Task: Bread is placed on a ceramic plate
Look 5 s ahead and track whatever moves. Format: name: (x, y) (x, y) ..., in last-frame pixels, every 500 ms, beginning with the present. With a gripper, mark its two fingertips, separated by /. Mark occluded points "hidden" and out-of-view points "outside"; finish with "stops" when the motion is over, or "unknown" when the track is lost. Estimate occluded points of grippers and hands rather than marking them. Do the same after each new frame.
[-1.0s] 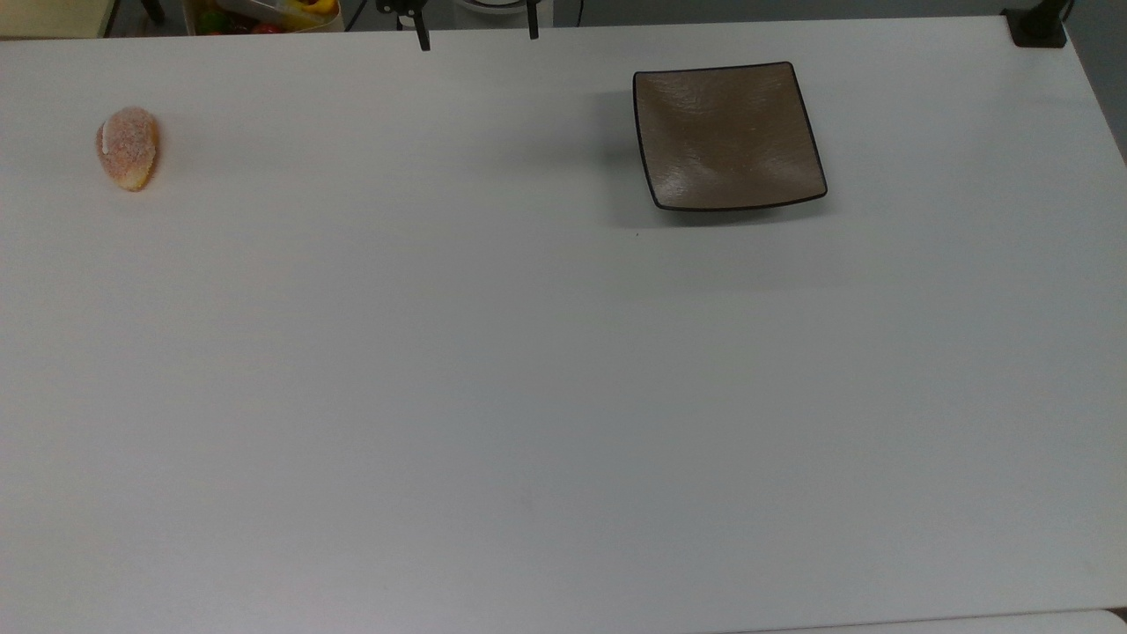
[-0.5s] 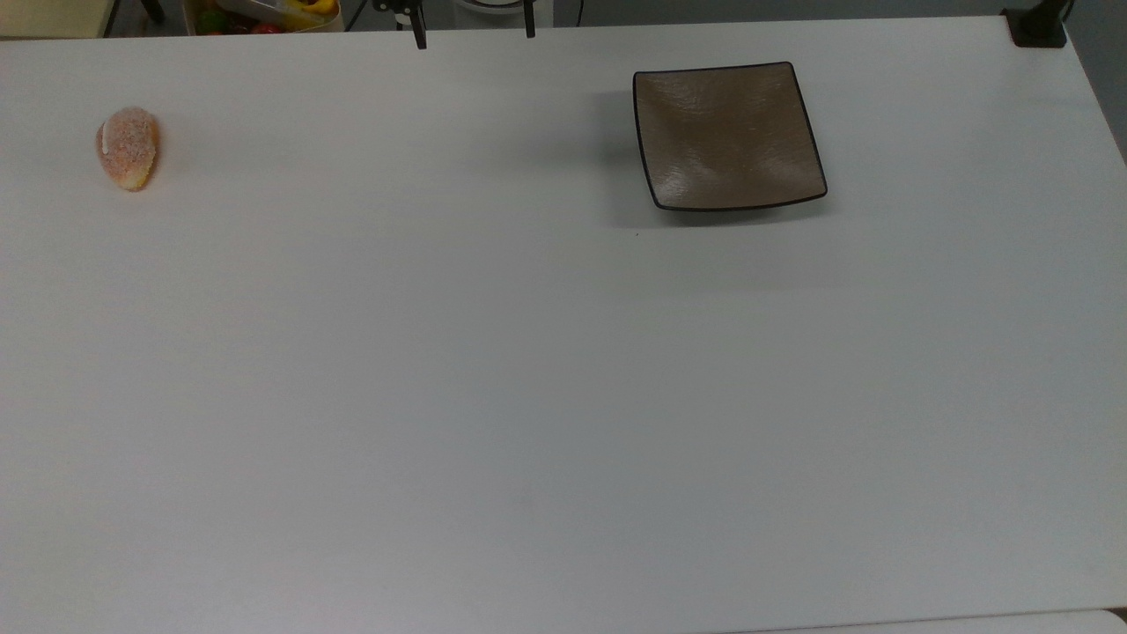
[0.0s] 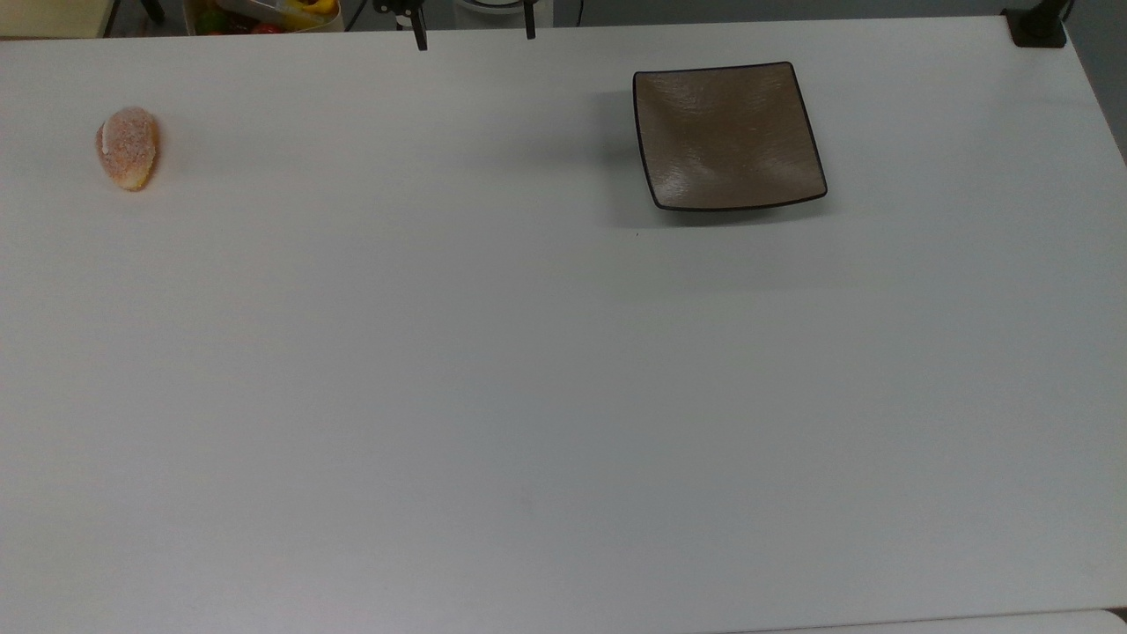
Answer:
oval bread roll: (129, 148) (129, 148) (129, 148) (129, 148) (129, 148) (129, 148) (129, 148) (129, 148) (127, 149) (128, 150) (151, 108)
gripper: (424, 45)/(522, 35) (360, 41)/(457, 38) (273, 21)/(368, 24) outside/(195, 2) (50, 69)/(137, 80) (81, 129)/(159, 137) (80, 137)/(156, 135) (88, 144)/(163, 139) (110, 148)/(149, 145) (120, 147)/(138, 146) (144, 102)/(161, 100)

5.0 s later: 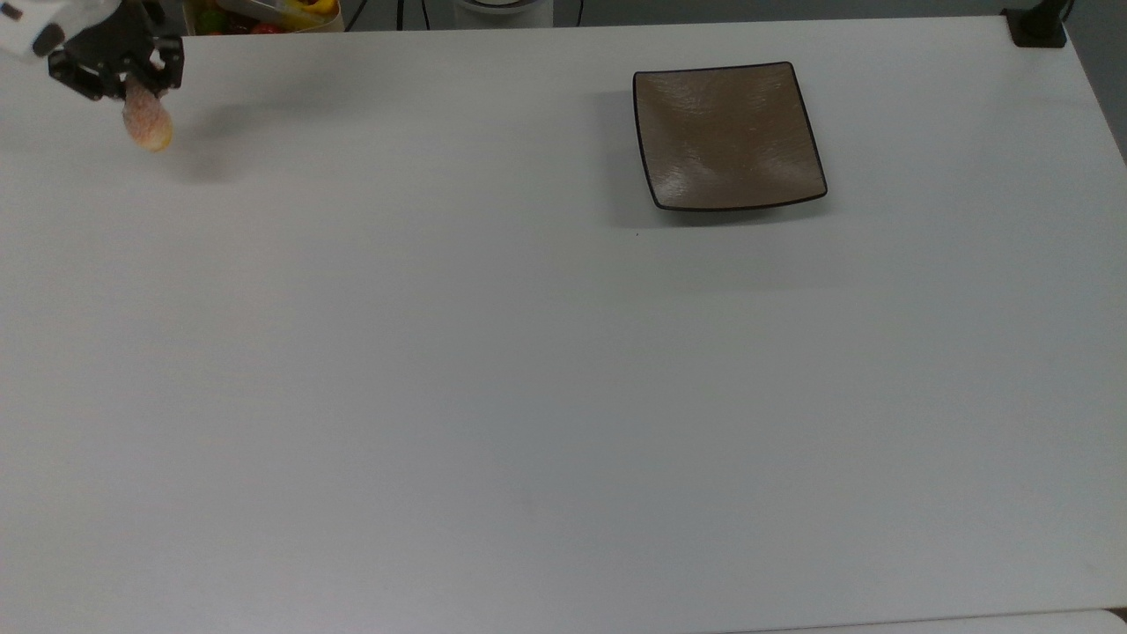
oval bread roll: (144, 111) (264, 59) (473, 51) (633, 59) (724, 100) (744, 147) (741, 156) (732, 153) stops
gripper: (142, 107)/(159, 104) (250, 60)/(268, 56) (457, 48)/(477, 44) (623, 49)/(642, 44) (705, 96)/(723, 93) (722, 147)/(739, 144) (717, 154)/(748, 150) (705, 151)/(768, 143) (707, 127)/(776, 122) (624, 31)/(712, 42) outside

